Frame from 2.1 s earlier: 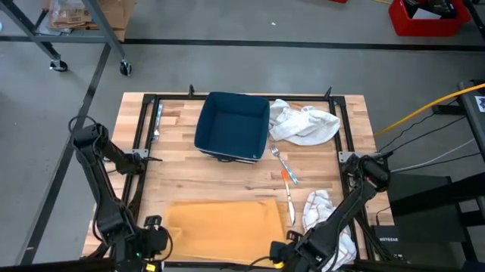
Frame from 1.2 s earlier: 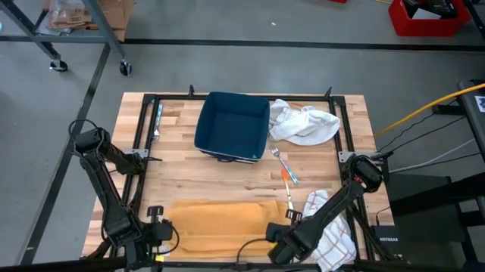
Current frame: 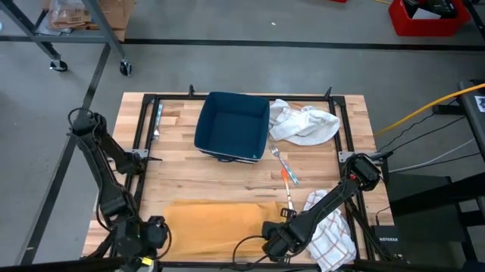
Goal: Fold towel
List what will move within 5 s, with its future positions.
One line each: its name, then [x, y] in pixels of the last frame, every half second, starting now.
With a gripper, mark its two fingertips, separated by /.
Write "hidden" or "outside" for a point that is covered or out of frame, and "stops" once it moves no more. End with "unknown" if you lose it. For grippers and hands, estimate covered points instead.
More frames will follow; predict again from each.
orange towel: [225, 230] [226, 229] [226, 229] [226, 228] [226, 229] [226, 229] [215, 217] [206, 207] [203, 206] [200, 205] [194, 200]
robot's left gripper: [150, 260]/[150, 260] [164, 235]/[164, 235] [167, 223]/[166, 226] [162, 225]/[162, 229] [174, 247]/[173, 248] [184, 240]/[184, 240] [171, 204]/[171, 205] [160, 170]/[160, 170] [185, 214]/[185, 214] [176, 209]/[176, 209] [166, 184]/[166, 184]
robot's right gripper: [284, 241]/[284, 240] [287, 238]/[287, 238] [288, 231]/[288, 231] [285, 231]/[287, 223] [281, 236]/[282, 227] [277, 239]/[279, 231] [273, 242]/[275, 233] [265, 239]/[267, 231] [258, 227]/[260, 219] [253, 215]/[256, 208] [236, 231]/[238, 224]

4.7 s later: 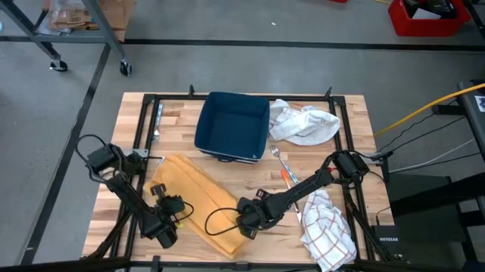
orange towel: [199, 204] [190, 197] [189, 197] [190, 197] [190, 197] [190, 197] [190, 198] [192, 208] [192, 213] [190, 206] [190, 198]
robot's left gripper: [172, 200]/[172, 200] [166, 180]/[166, 180] [176, 214]/[176, 214] [181, 233]/[180, 238] [190, 240]/[184, 252] [198, 238]/[192, 249] [195, 241]/[192, 249] [186, 255]/[186, 255] [183, 269]/[183, 269] [179, 237]/[179, 237] [172, 214]/[172, 214]
robot's right gripper: [248, 220]/[251, 213] [226, 236]/[229, 229] [219, 242]/[218, 233] [227, 235]/[224, 225] [235, 229]/[229, 218] [238, 232]/[231, 221] [236, 237]/[230, 227] [229, 258]/[228, 257] [209, 255]/[209, 254] [203, 219]/[203, 219] [205, 198]/[206, 197]

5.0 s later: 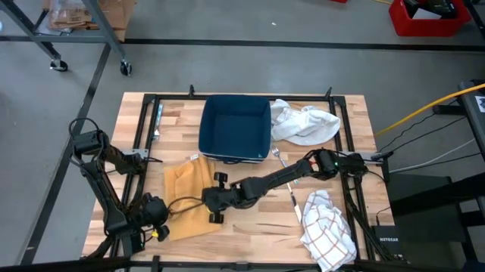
robot's left gripper: [172, 214]/[172, 214] [166, 205]/[168, 207] [166, 203]/[168, 206] [157, 181]/[163, 188] [158, 181]/[164, 186] [167, 204]/[170, 210] [170, 206]/[173, 212] [165, 183]/[169, 188] [173, 204]/[175, 210] [173, 228]/[173, 235] [174, 232]/[174, 239]
robot's right gripper: [205, 198]/[206, 197] [207, 193]/[207, 192] [206, 195]/[208, 186] [203, 200]/[205, 188] [202, 195]/[202, 183] [202, 206]/[201, 194] [207, 214]/[206, 202] [205, 191]/[206, 180] [197, 212]/[194, 200] [216, 232]/[212, 220] [213, 231]/[211, 219]

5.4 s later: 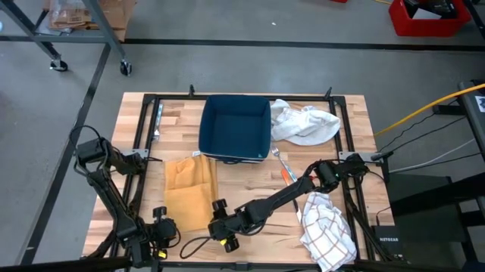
orange towel: [190, 194] [190, 194] [192, 195] [194, 216] [196, 226] [200, 229] [204, 221] [206, 216] [207, 212] stops
robot's left gripper: [174, 231]/[174, 238] [174, 229]/[174, 236] [174, 231]/[174, 232] [169, 257]/[169, 258] outside [168, 252]/[168, 252] [177, 229]/[177, 229] [182, 207]/[182, 207] [188, 195]/[188, 195] [189, 192]/[190, 196] [181, 182]/[182, 186]
robot's right gripper: [214, 233]/[211, 221] [214, 234]/[212, 222] [213, 228]/[213, 224] [212, 255]/[212, 254] [205, 266]/[205, 265] [206, 254]/[206, 253] [219, 234]/[219, 233] [224, 214]/[224, 213] [229, 202]/[229, 201] [230, 204]/[231, 201] [229, 203]/[231, 196]

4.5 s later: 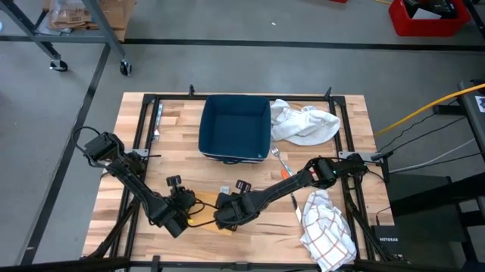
orange towel: [208, 212] [208, 212] [209, 212] [208, 212] [207, 211] [207, 210] [206, 210] [207, 209] [213, 208] [218, 206] [205, 191]
robot's left gripper: [189, 192]/[190, 196] [181, 182]/[182, 186] [199, 209]/[200, 212] [197, 215]/[197, 217] [194, 214]/[195, 216] [193, 213]/[193, 215] [188, 205]/[189, 206] [192, 212]/[192, 213] [209, 213]/[209, 213] [210, 203]/[210, 203] [180, 171]/[180, 171]
robot's right gripper: [230, 204]/[231, 201] [229, 203]/[231, 196] [204, 219]/[207, 212] [207, 222]/[210, 215] [210, 221]/[212, 215] [218, 230]/[221, 223] [226, 224]/[228, 216] [223, 223]/[226, 216] [220, 205]/[224, 197] [232, 190]/[236, 182] [238, 187]/[242, 179]

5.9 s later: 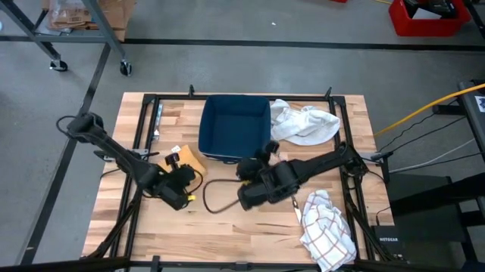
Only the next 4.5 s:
blue fabric bin: [235, 128] [235, 128] [235, 128] [234, 128] [231, 126] [229, 125] stops
robot's right gripper: [246, 160]/[249, 152] [264, 112]/[270, 105] [307, 110]/[314, 106] [292, 134]/[298, 131] [278, 139]/[283, 135] [273, 139]/[278, 135] [276, 132]/[281, 128] [280, 130]/[282, 128] [278, 133]/[279, 133] [268, 138]/[275, 133]

